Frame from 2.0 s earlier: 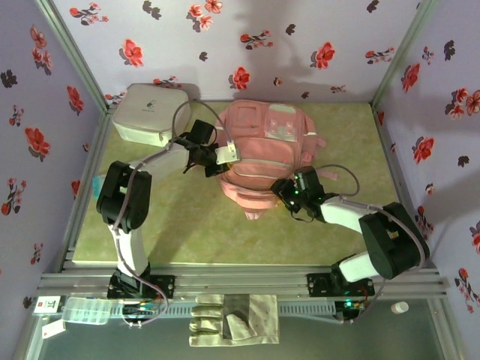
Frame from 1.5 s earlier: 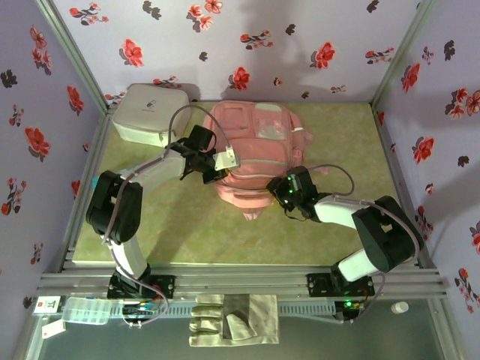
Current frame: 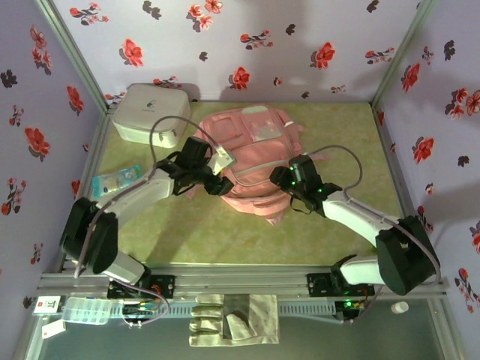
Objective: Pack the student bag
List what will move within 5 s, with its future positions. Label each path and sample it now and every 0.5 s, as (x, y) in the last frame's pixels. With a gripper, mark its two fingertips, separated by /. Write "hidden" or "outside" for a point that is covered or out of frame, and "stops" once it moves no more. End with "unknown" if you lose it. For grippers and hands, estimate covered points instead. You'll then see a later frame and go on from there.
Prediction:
pink backpack: (250, 158) (251, 158) (250, 153) (250, 149) (251, 148) (251, 147) (252, 146) (253, 147) (253, 147) (253, 148) (245, 153)
robot's left gripper: (223, 172)/(232, 184) (219, 161)/(231, 160) (229, 164)/(235, 161) (237, 161)/(238, 160) (238, 159)/(239, 158) (239, 158)/(239, 157) (238, 157)/(239, 156) (239, 159)/(240, 158) (239, 158)/(240, 157) (238, 156)/(239, 156) (199, 164)/(210, 159)
robot's right gripper: (275, 175)/(286, 182) (274, 175)/(285, 182) (275, 166)/(283, 170) (279, 159)/(290, 164) (257, 179)/(267, 180) (245, 176)/(253, 177) (248, 176)/(249, 176) (260, 179)/(261, 179) (280, 171)/(281, 171) (292, 163)/(292, 163) (258, 178)/(258, 178)

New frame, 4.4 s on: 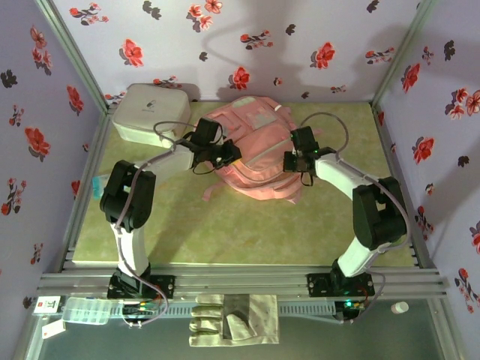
pink backpack: (253, 148) (248, 152) (240, 155) (241, 155) (242, 155) (243, 153) (249, 149) (256, 146) stops
robot's left gripper: (239, 157)/(240, 157) (205, 160)/(214, 156) (201, 177)/(210, 168) (212, 172)/(215, 166) (213, 168)/(214, 167) (219, 165)/(220, 164) (226, 161)/(227, 160) (219, 153)/(228, 149) (152, 139)/(178, 131) (114, 182)/(142, 173) (127, 174)/(154, 171)
robot's right gripper: (293, 162)/(294, 162) (269, 176)/(269, 176) (236, 184)/(236, 184) (235, 183)/(236, 183) (258, 182)/(258, 182) (274, 169)/(274, 169) (279, 166)/(280, 166) (285, 153)/(298, 155) (327, 133)/(356, 143) (350, 163)/(375, 178) (336, 167)/(362, 176)

